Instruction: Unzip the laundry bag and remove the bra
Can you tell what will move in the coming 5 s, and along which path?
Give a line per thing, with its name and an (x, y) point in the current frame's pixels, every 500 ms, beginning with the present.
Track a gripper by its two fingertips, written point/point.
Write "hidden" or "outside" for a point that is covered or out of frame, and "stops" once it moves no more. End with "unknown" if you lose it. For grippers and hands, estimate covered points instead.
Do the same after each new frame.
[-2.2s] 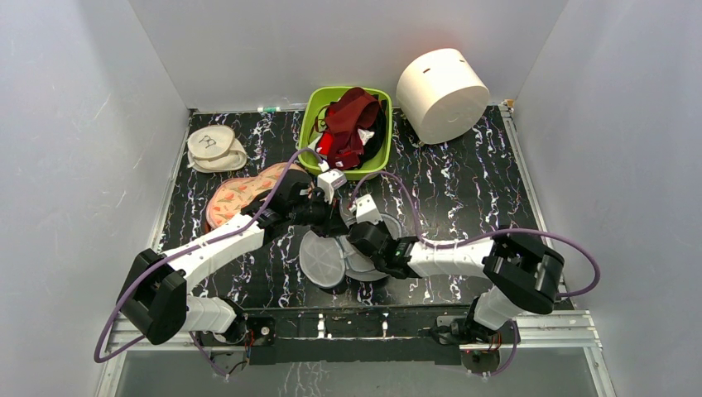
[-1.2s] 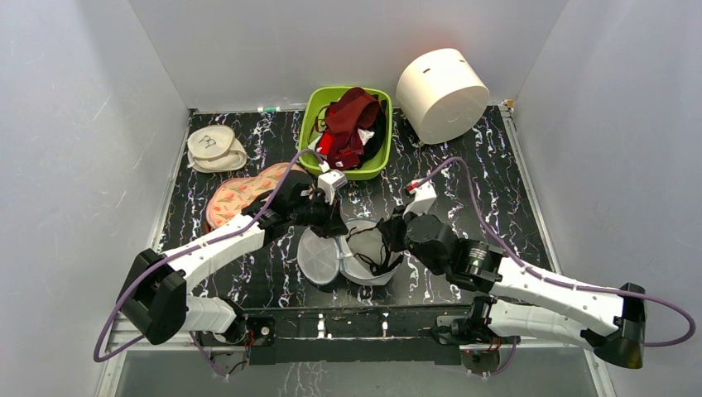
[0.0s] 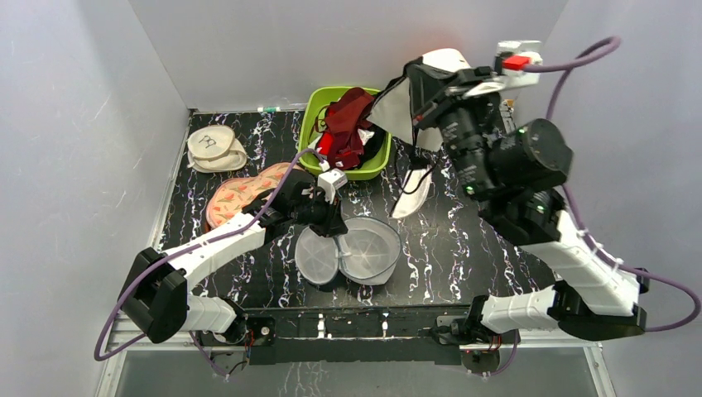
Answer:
white bra with black straps: (407, 134) (385, 116) (364, 99) (352, 103) (348, 114) (347, 120) (350, 126) (351, 129) (350, 134) stops
robot's left gripper: (346, 229)/(348, 230) (327, 205)/(348, 221) (272, 183)/(304, 191) (259, 182)/(293, 186) (260, 182)/(294, 186) (260, 182)/(293, 186) (260, 182)/(294, 186) (262, 183)/(295, 187) (265, 184)/(298, 188) stops
robot's right gripper: (411, 63)/(411, 63) (370, 38)/(370, 38) (340, 10)/(340, 10) (334, 30)/(334, 30) (314, 69)/(314, 69) (318, 106)/(318, 106) (340, 129)/(340, 129) (354, 143)/(354, 143) (350, 141)/(359, 141) (347, 133)/(370, 132) (351, 153)/(377, 150)

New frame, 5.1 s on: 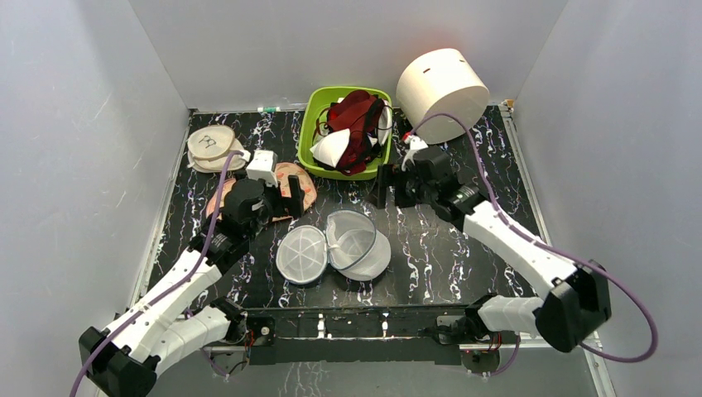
round white mesh laundry bag: (335, 248) (335, 248) (365, 247) (371, 246) (371, 246) (371, 246) (367, 246) (336, 237) (321, 234) (328, 238) (334, 241)
robot's left gripper: (270, 187)/(303, 192) (279, 193)/(310, 199) (296, 203)/(324, 211) (310, 232)/(335, 234) (311, 253)/(320, 253) (312, 262)/(318, 263) (303, 249)/(303, 249) (273, 218)/(273, 218) (301, 206)/(301, 206) (349, 243)/(349, 243) (357, 256)/(359, 257)
robot's right gripper: (367, 199)/(392, 195) (360, 247)/(387, 240) (409, 227)/(426, 229) (400, 225)/(430, 227) (402, 223)/(432, 226) (403, 223)/(433, 225) (404, 222)/(434, 225) (404, 223)/(434, 225) (406, 222)/(435, 224) (426, 214)/(454, 219) (432, 213)/(459, 219)

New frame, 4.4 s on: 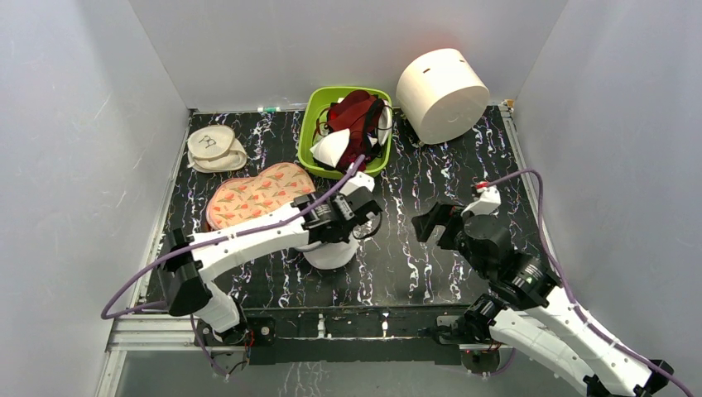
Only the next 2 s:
robot's left gripper: (334, 226)/(334, 226) (357, 257)/(357, 257) (345, 237)/(367, 251) (319, 191)/(350, 200) (201, 109)/(234, 97)
robot's right gripper: (414, 219)/(443, 222) (433, 213)/(460, 219) (430, 213)/(458, 219) (417, 211)/(449, 215) (461, 140)/(493, 152)

